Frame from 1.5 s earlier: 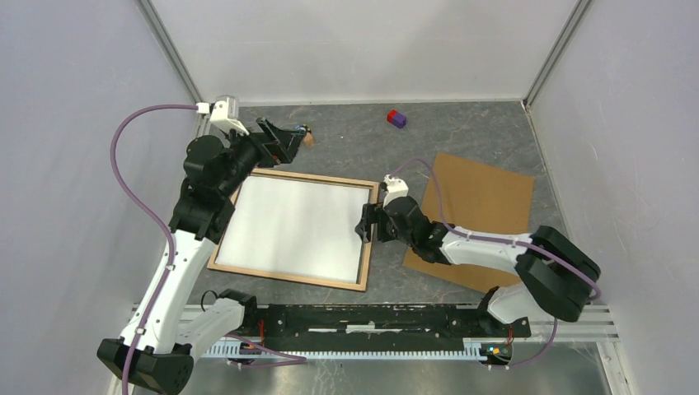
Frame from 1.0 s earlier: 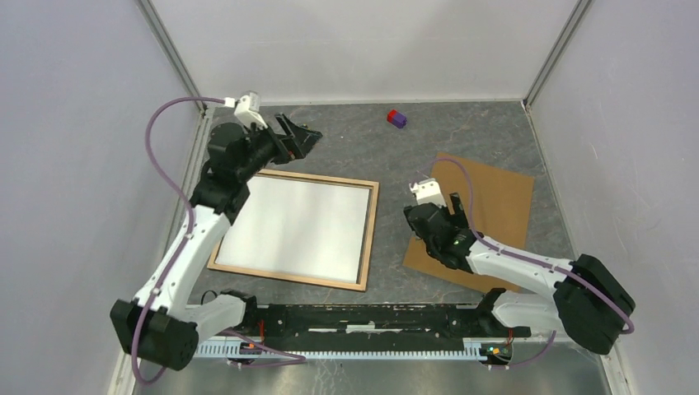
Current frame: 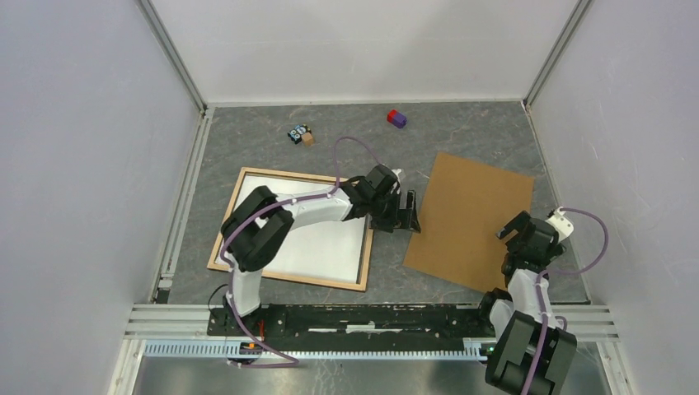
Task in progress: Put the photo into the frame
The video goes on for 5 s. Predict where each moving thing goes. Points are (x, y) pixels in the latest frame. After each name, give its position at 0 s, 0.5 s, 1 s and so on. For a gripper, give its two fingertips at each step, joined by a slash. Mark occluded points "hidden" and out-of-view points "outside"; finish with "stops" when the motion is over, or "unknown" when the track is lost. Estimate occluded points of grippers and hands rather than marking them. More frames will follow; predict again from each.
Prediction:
brown backing board: (473, 222) (474, 217) (476, 213) (479, 210) (483, 210) (479, 211) (457, 199) (431, 183) stops
robot's left gripper: (395, 231)/(419, 231) (412, 230)/(436, 224) (418, 221)/(430, 215) (429, 209)/(436, 204) (441, 211)/(445, 207) (437, 214)/(437, 214) (407, 195)/(407, 195) (391, 187)/(391, 187) stops
robot's right gripper: (508, 231)/(531, 252) (497, 222)/(521, 239) (497, 222)/(521, 238) (493, 217)/(517, 233) (494, 215)/(517, 231) (490, 216)/(514, 230) (437, 213)/(464, 210) (391, 248)/(416, 226) (413, 239)/(435, 223) (422, 238)/(436, 229) (424, 233)/(430, 230)

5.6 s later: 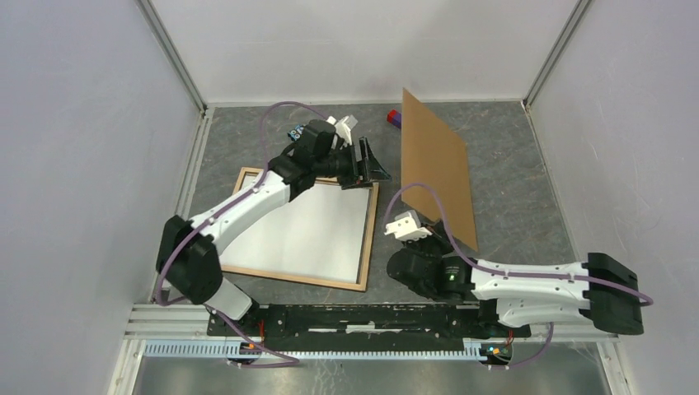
wooden picture frame: (298, 227) (298, 227) (298, 227) (298, 227) (298, 227) (296, 230) (293, 234) (291, 237) (289, 238) (282, 240) (281, 239)
brown backing board: (437, 169) (448, 156) (437, 150) (407, 155) (377, 161) (367, 176) (368, 199) (370, 215) (365, 228) (352, 242) (340, 242)
robot's left gripper: (373, 183)/(390, 178) (312, 140)/(340, 147) (303, 150)/(332, 158) (299, 150)/(328, 157) (292, 148)/(321, 155) (288, 145)/(317, 152) (290, 144)/(318, 151) (296, 146)/(322, 152) (298, 146)/(324, 152) stops
robot's right gripper: (440, 219)/(440, 219) (450, 197)/(450, 197) (446, 150)/(446, 150) (438, 109)/(438, 109) (397, 101)/(397, 101) (374, 132)/(374, 132) (403, 164)/(403, 164) (431, 178)/(431, 178) (420, 203)/(422, 205) (405, 230)/(414, 234) (403, 246)/(405, 248)

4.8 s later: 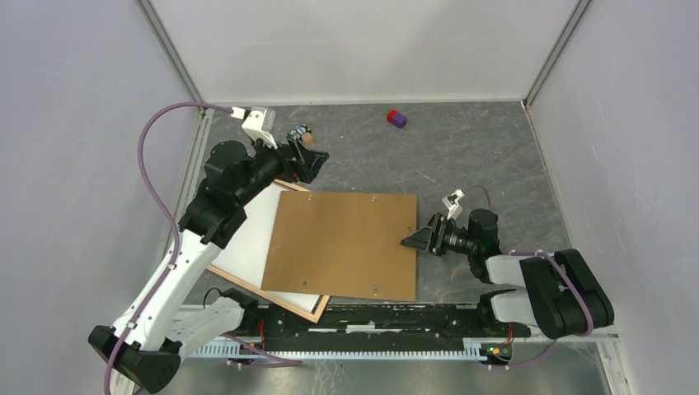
wooden picture frame: (281, 239) (281, 239) (281, 239) (281, 239) (281, 239) (281, 239) (281, 239) (284, 236) (293, 229) (302, 223) (304, 221)
brown backing board: (343, 244) (336, 239) (343, 240) (353, 235) (357, 232) (357, 232) (358, 232) (362, 227) (368, 219) stops
robot's left gripper: (301, 147)/(327, 153) (302, 148)/(327, 152) (305, 148)/(330, 152) (295, 167)/(318, 154) (290, 189)/(298, 175) (290, 191)/(296, 181) (288, 187)/(292, 181) (290, 186)/(290, 184) (296, 177)/(296, 174) (302, 174)/(301, 161) (273, 172)/(287, 149)
robot's right gripper: (401, 242)/(408, 244) (402, 238)/(402, 238) (408, 240)/(408, 240) (421, 237)/(421, 237) (422, 236)/(422, 236) (423, 237)/(423, 237) (423, 238)/(423, 238) (427, 237)/(427, 237) (430, 219)/(430, 219) stops

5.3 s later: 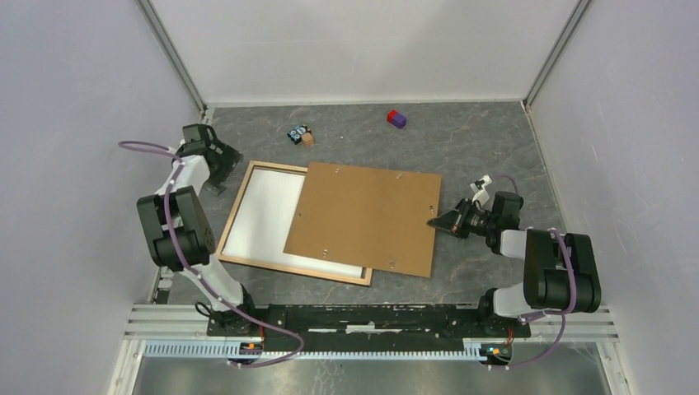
wooden picture frame: (305, 220) (305, 220) (300, 221) (298, 223) (303, 227) (308, 233) (311, 236) (312, 234) (316, 225) (319, 214) (319, 218)
brown backing board: (366, 218) (355, 220) (338, 222) (337, 225) (340, 228) (341, 229) (342, 229) (342, 226) (342, 222) (339, 216) (333, 216)
robot's left gripper: (228, 185)/(243, 162) (240, 186)/(255, 165) (233, 188)/(245, 165) (234, 190)/(244, 166) (240, 196)/(248, 172) (244, 202)/(253, 177) (242, 197)/(262, 181) (246, 196)/(257, 189) (246, 194)/(254, 188) (249, 192)/(255, 187) (251, 193)/(259, 185)
robot's right gripper: (429, 223)/(429, 223) (419, 226)/(419, 226) (399, 221)/(399, 221) (395, 222)/(400, 228) (396, 228)/(396, 228) (400, 225)/(400, 225) (400, 223)/(400, 223) (399, 221)/(399, 221) (405, 211)/(405, 211) (395, 208)/(395, 208) (392, 207)/(392, 207)

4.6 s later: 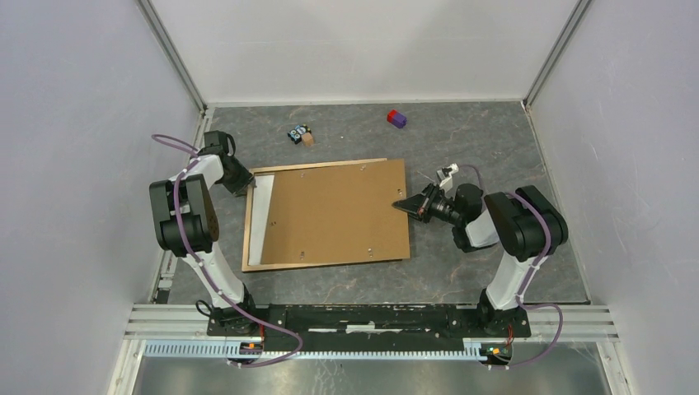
brown backing board: (336, 213) (332, 217) (328, 221) (323, 223) (323, 224) (323, 224) (323, 224) (323, 224) (323, 224) (317, 222) (318, 222)
robot's left gripper: (249, 192)/(255, 187) (253, 193)/(264, 183) (256, 195)/(268, 182) (255, 195)/(267, 180) (250, 187)/(265, 169) (263, 178)/(279, 160) (291, 176)/(308, 161) (297, 177)/(314, 162) stops
robot's right gripper: (393, 205)/(393, 205) (391, 207)/(391, 207) (386, 217)/(386, 217) (381, 218)/(384, 220) (385, 216)/(400, 213) (388, 222)/(398, 219) (387, 212)/(407, 207) (386, 211)/(403, 209) (389, 210)/(402, 211) stops

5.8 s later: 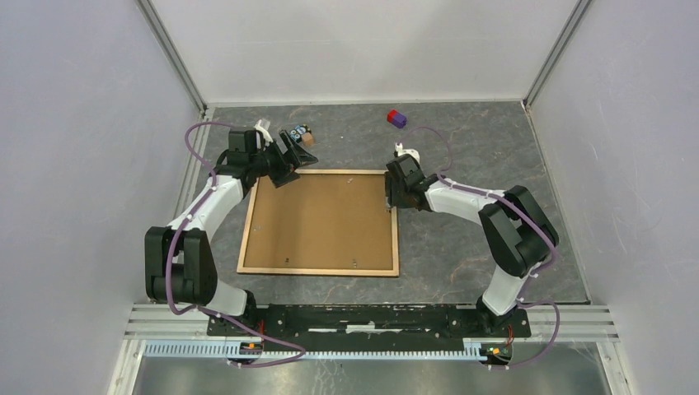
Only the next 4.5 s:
wooden picture frame: (319, 222) (328, 218) (359, 199) (364, 205) (364, 205) (367, 204) (370, 204) (365, 209) stops
brown backing board: (319, 222) (328, 218) (359, 199) (364, 205) (364, 205) (367, 204) (370, 204) (365, 209) stops
small wooden cube: (308, 139) (310, 137) (325, 126) stops
robot's left gripper: (300, 174)/(316, 160) (302, 174)/(318, 160) (310, 177)/(326, 164) (324, 206)/(343, 193) (333, 250)/(345, 238) (336, 249)/(340, 245) (328, 235)/(333, 233) (313, 231)/(318, 231) stops
robot's right gripper: (391, 201)/(409, 200) (404, 200)/(406, 201) (434, 210)/(434, 210) (427, 218)/(445, 226) (427, 220)/(453, 222) (429, 223)/(455, 224) (427, 226)/(453, 224) (431, 225)/(460, 224) (417, 211)/(443, 210) (413, 211)/(434, 203)

